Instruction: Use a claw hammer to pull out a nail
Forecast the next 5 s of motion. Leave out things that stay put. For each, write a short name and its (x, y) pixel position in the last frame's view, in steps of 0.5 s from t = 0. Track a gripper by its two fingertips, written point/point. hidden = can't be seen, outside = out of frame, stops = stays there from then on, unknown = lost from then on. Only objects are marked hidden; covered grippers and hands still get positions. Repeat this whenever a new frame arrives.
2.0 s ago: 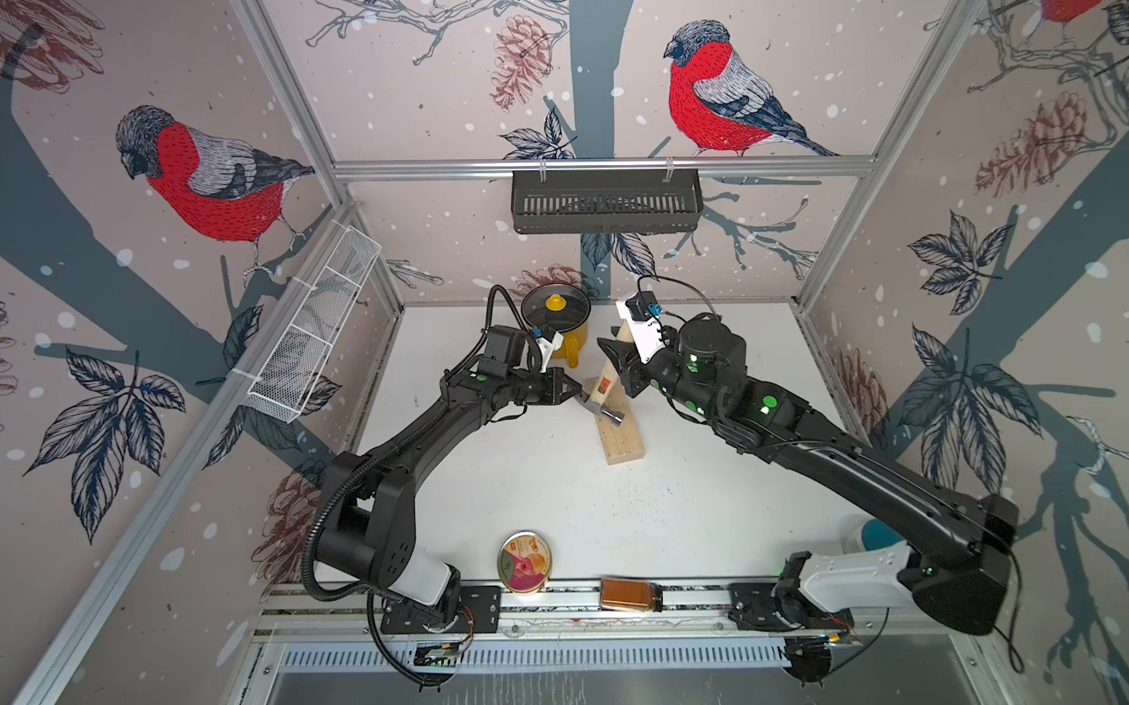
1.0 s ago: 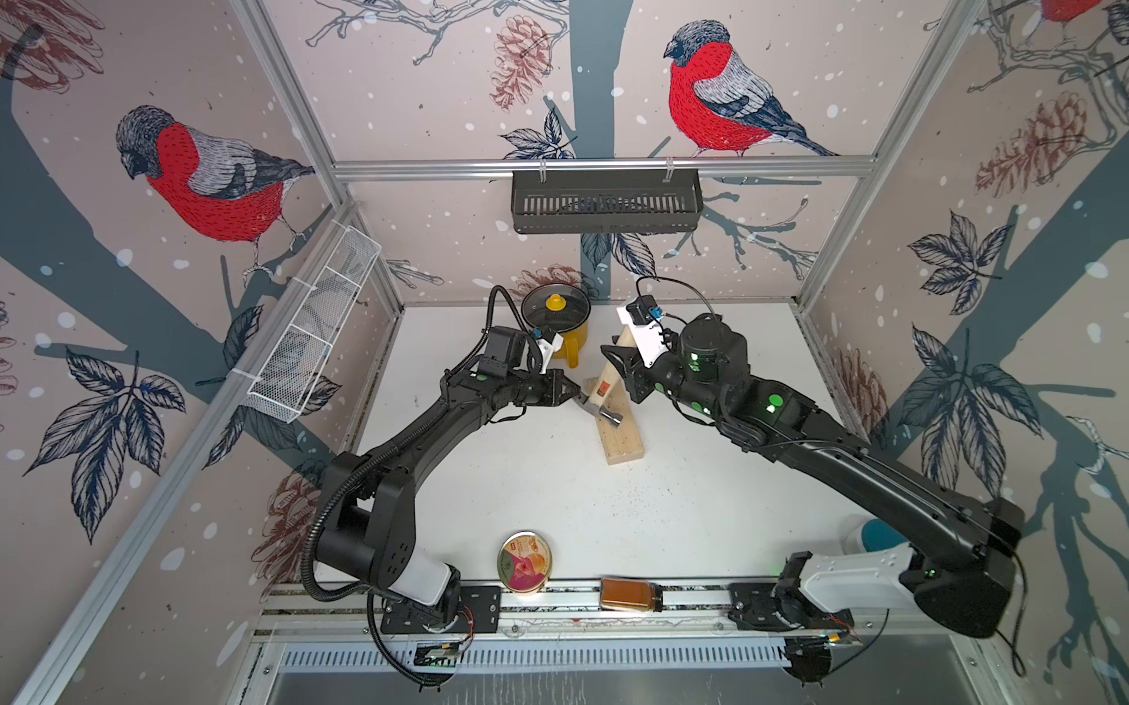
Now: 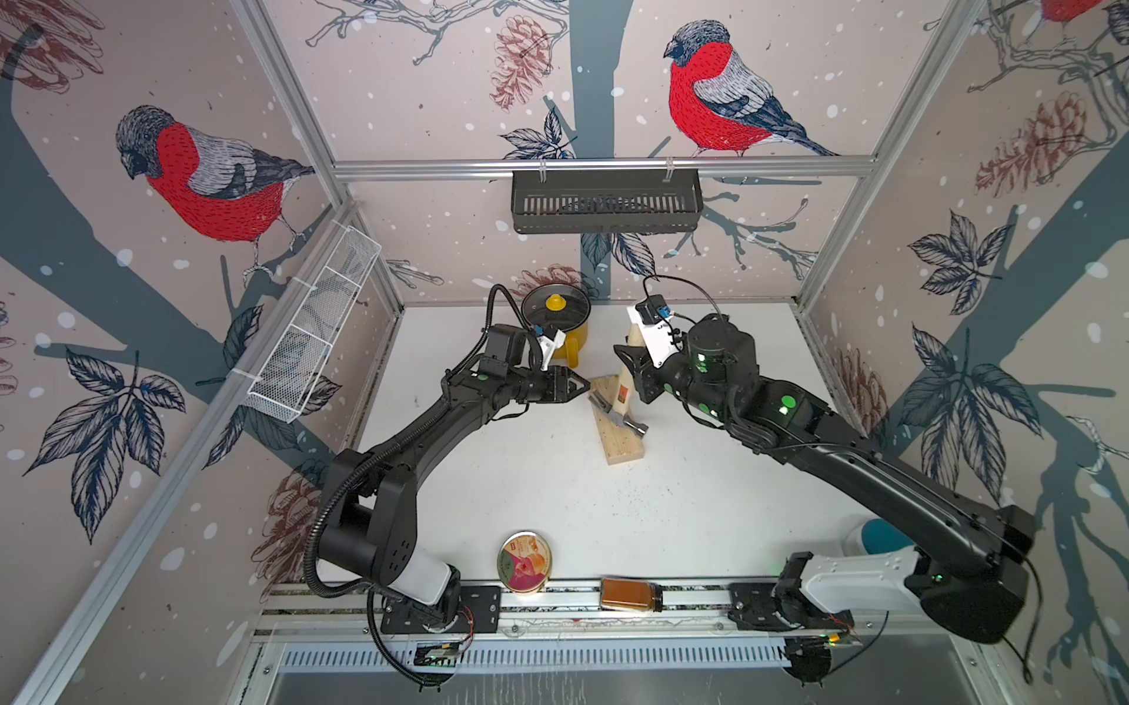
claw hammer with wooden handle: (624, 381) (637, 379) (651, 379) (656, 393) (652, 400) (643, 403) stops
robot's left gripper: (577, 387)/(589, 386) (572, 391)/(587, 388) (569, 401)/(585, 397) (581, 404)/(596, 399) stops
robot's right gripper: (616, 348)/(626, 341) (628, 341)/(638, 335) (641, 343)/(652, 337) (640, 360)/(651, 354) (635, 372)/(645, 365) (623, 374)/(633, 367) (619, 372)/(628, 365) (613, 365)/(623, 359) (626, 365)/(635, 359) stops

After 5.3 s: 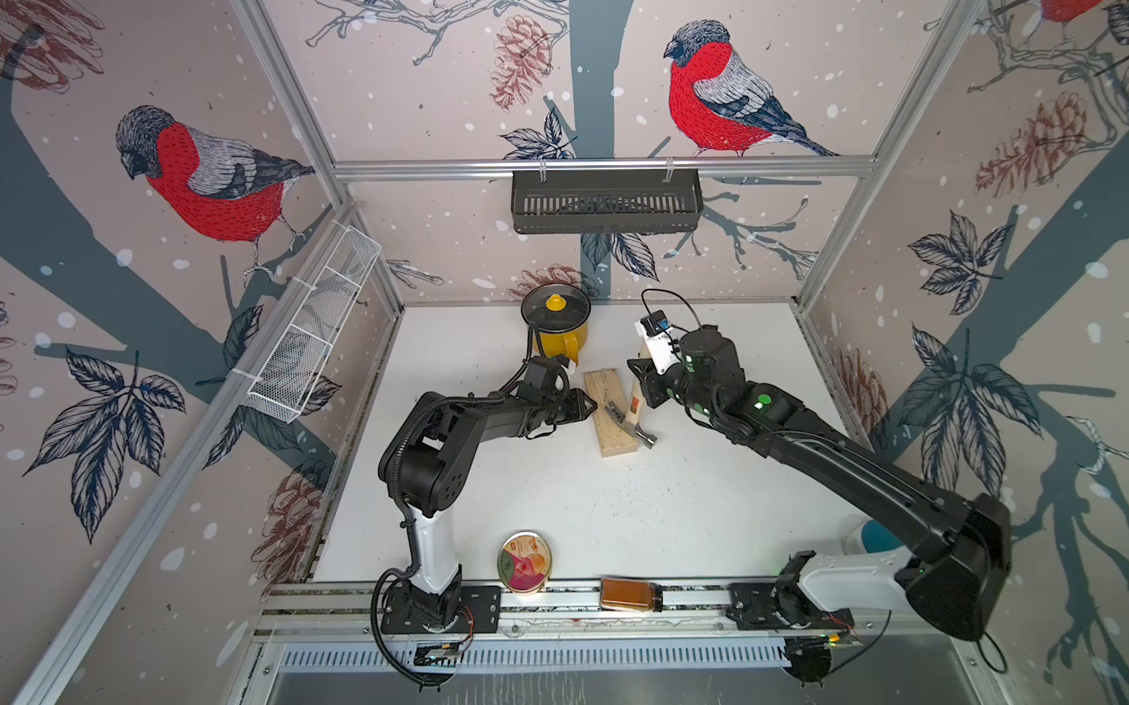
claw hammer with wooden handle: (640, 397) (645, 399) (647, 403) (649, 405) (654, 409) (662, 415) (667, 420) (671, 421) (677, 416) (684, 408) (686, 401)
robot's right gripper: (630, 362)/(639, 357) (639, 369)/(649, 364) (642, 372)/(652, 366) (646, 375)/(656, 370) (655, 380)/(665, 375) (667, 389)/(676, 385) (680, 399)/(689, 395) (683, 398)/(693, 394) (691, 393)/(700, 390) (700, 378)/(709, 375) (699, 370)/(708, 367)

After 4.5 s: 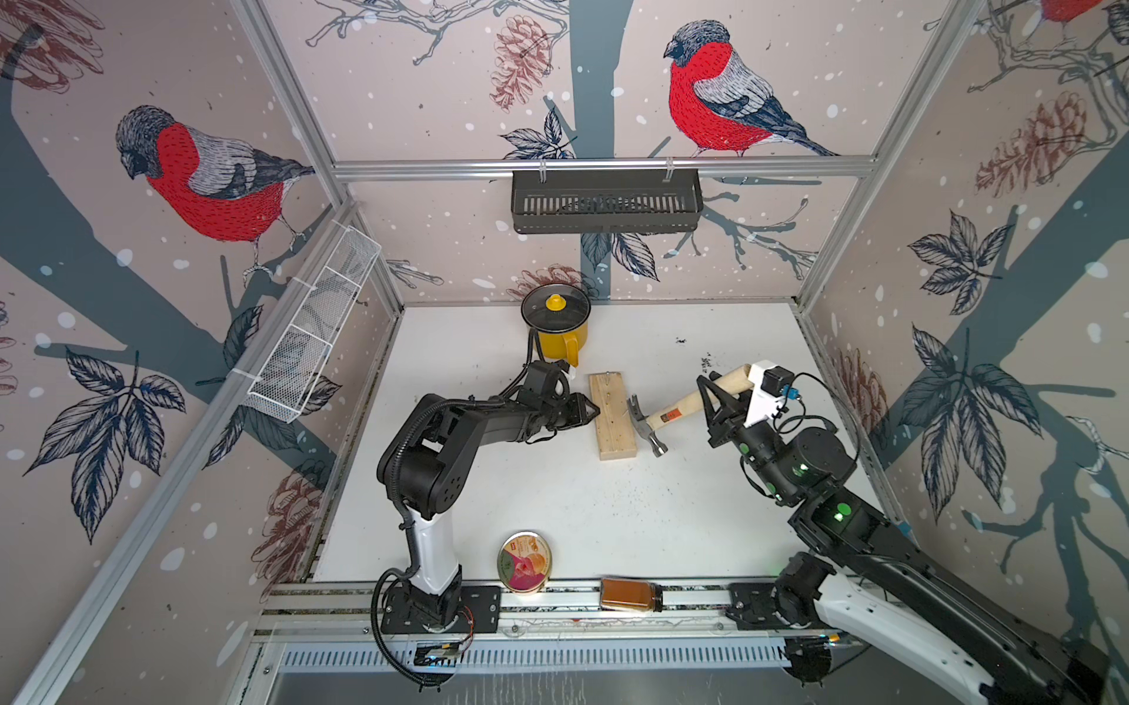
claw hammer with wooden handle: (684, 407) (686, 400) (681, 386) (684, 372) (681, 368) (676, 372) (669, 377) (662, 382) stops
thin metal nail: (630, 409) (628, 405) (626, 402) (633, 395) (632, 404) (628, 416) (623, 425) (619, 432) stops
robot's left gripper: (588, 415)/(599, 412) (581, 413)/(594, 410) (576, 405)/(594, 405) (575, 405)/(595, 411) (586, 416)/(605, 427) (591, 423)/(610, 436) (601, 428)/(617, 442) (605, 431)/(615, 440) (607, 431)/(612, 436) stops
robot's right gripper: (700, 377)/(710, 374) (699, 369)/(708, 366) (695, 352)/(705, 349) (699, 326)/(709, 325) (690, 321)/(700, 320) (679, 327)/(689, 325) (671, 331)/(679, 328) (659, 338)/(667, 335) stops

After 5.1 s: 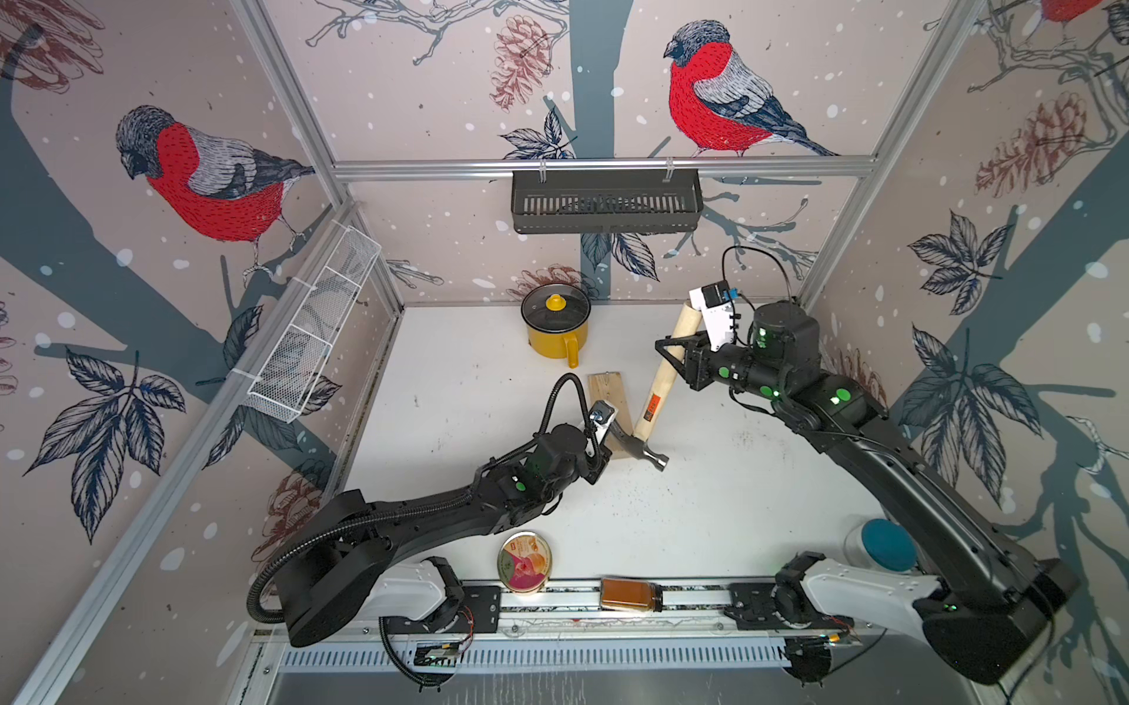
thin metal nail: (614, 439) (597, 433) hidden hidden hidden hidden hidden hidden hidden hidden (566, 442)
robot's left gripper: (606, 430)/(607, 431) (588, 413)/(590, 414) (573, 411)/(574, 411) (575, 431)/(576, 431) (572, 440)/(573, 440) (570, 442)/(571, 443) (568, 442)/(570, 442) (568, 443)/(570, 443) (565, 444)/(570, 445) (566, 433)/(573, 434) (564, 406)/(583, 405)
robot's right gripper: (657, 344)/(665, 341) (666, 341)/(674, 337) (676, 339)/(685, 337) (677, 342)/(686, 340) (676, 344)/(686, 342) (676, 347)/(685, 345) (676, 349)/(686, 346) (677, 349)/(687, 347) (677, 350)/(687, 347) (675, 350)/(685, 348) (642, 344)/(652, 340)

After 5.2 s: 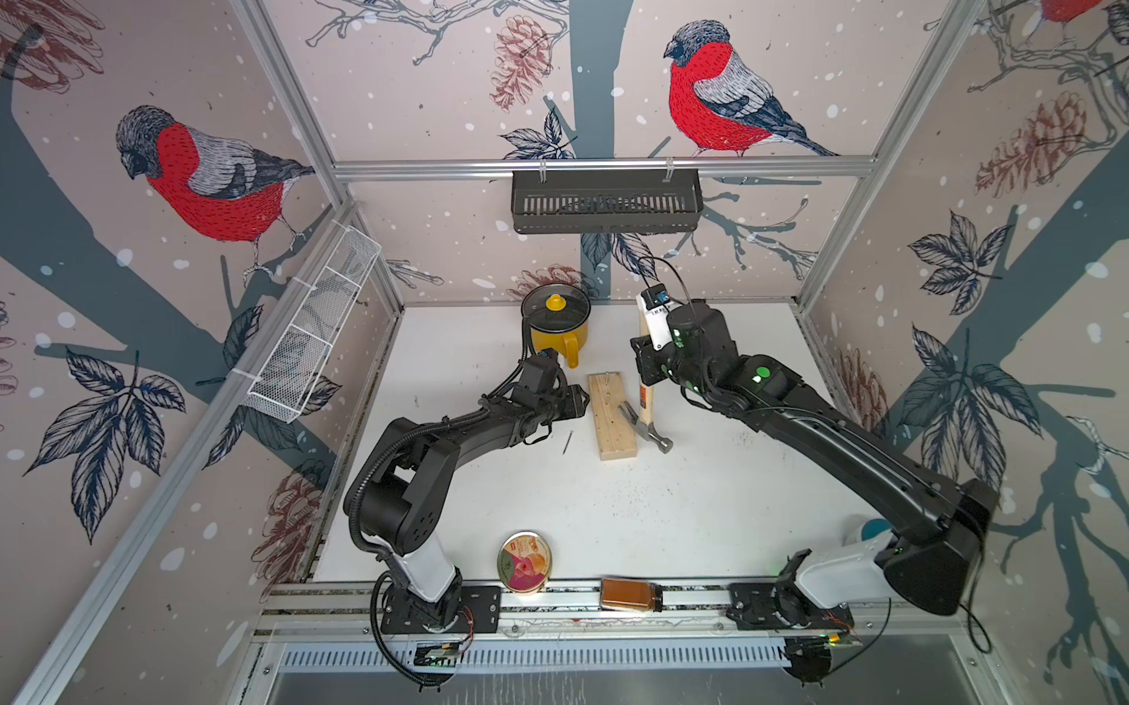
claw hammer with wooden handle: (646, 384) (646, 377) (634, 378) (628, 379) (624, 378) (623, 376) (626, 375) (630, 374) stops
robot's right gripper: (633, 342)/(643, 338) (625, 341)/(635, 336) (611, 342)/(622, 337) (606, 344)/(616, 339) (603, 341)/(613, 336) (605, 337)/(614, 332) (608, 336)/(617, 331) (618, 334)/(627, 330) stops

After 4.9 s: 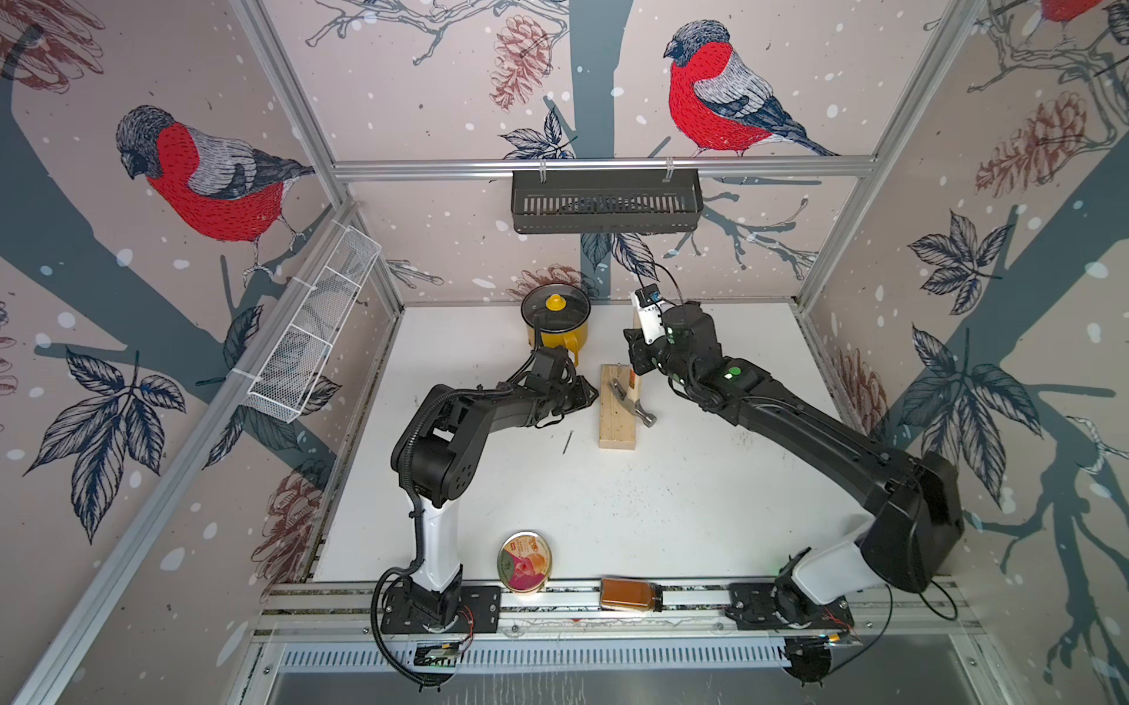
claw hammer with wooden handle: (635, 370) (637, 372) (638, 375) (641, 379) (643, 383) (646, 386) (649, 391) (651, 393) (653, 393) (652, 382) (658, 374)
robot's right gripper: (626, 332)/(635, 328) (627, 333)/(637, 329) (632, 337)/(641, 333) (639, 343)/(648, 339) (642, 347)/(651, 343) (648, 354)/(658, 350) (655, 359)/(665, 355) (659, 361)/(669, 358) (660, 361)/(670, 358) (658, 350)/(668, 346) (667, 341)/(677, 337)

